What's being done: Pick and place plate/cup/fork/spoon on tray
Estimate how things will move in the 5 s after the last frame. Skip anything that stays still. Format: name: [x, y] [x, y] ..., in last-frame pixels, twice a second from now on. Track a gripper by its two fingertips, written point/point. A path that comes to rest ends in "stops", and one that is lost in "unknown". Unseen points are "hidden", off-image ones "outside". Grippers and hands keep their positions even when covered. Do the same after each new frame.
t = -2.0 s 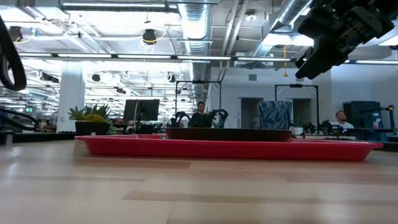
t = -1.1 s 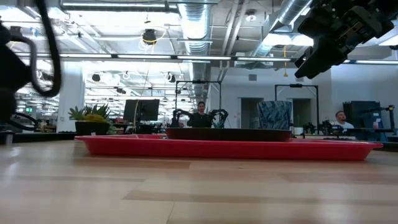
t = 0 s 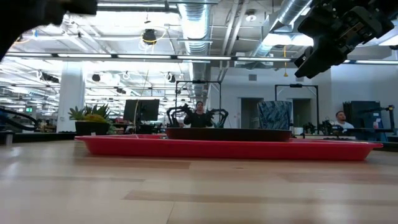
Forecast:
metal fork with pink handle: hidden hidden hidden [0, 141] [0, 144] [38, 104] [121, 103] [135, 129] [136, 137] [136, 140] [136, 141]
robot's left gripper: outside outside outside outside outside [12, 90]/[15, 89] [128, 102]/[129, 102] [143, 126]/[144, 126] [140, 140]/[141, 140] [140, 145]/[141, 145] [138, 145]/[139, 145]
robot's right gripper: [297, 73]/[297, 74] [298, 73]/[297, 74] [296, 71]/[295, 72] [295, 71]/[295, 72] [295, 71]/[295, 72] [295, 71]/[294, 72] [294, 71]/[293, 72] [290, 73]/[290, 74] [287, 74]/[287, 75] stops

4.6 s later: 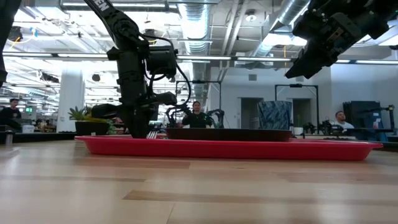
robot's left gripper: [139, 145]/[140, 145] [138, 145]/[139, 145] [137, 146]/[140, 145] [135, 146]/[141, 145] [139, 144]/[144, 143] [135, 141]/[141, 140] [134, 140]/[140, 140] [132, 114]/[140, 113] [154, 74]/[154, 74] [120, 66]/[120, 66] [109, 63]/[109, 63]
robot's right gripper: [287, 74]/[287, 75] [287, 74]/[287, 75] [287, 74]/[287, 75] [287, 74]/[287, 75] [287, 74]/[287, 75] [287, 74]/[287, 75] [287, 74]/[287, 75] [287, 74]/[287, 75] [291, 79]/[291, 80] [281, 67]/[281, 67] [299, 68]/[299, 68]

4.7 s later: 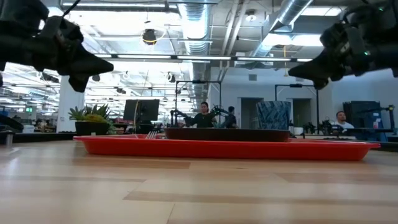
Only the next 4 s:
robot's left gripper: [113, 67]/[113, 67] [110, 65]/[110, 65] [110, 66]/[110, 66] [106, 49]/[106, 49] [110, 59]/[110, 59] stops
robot's right gripper: [288, 70]/[288, 70] [305, 66]/[305, 66] [305, 68]/[304, 70] stops

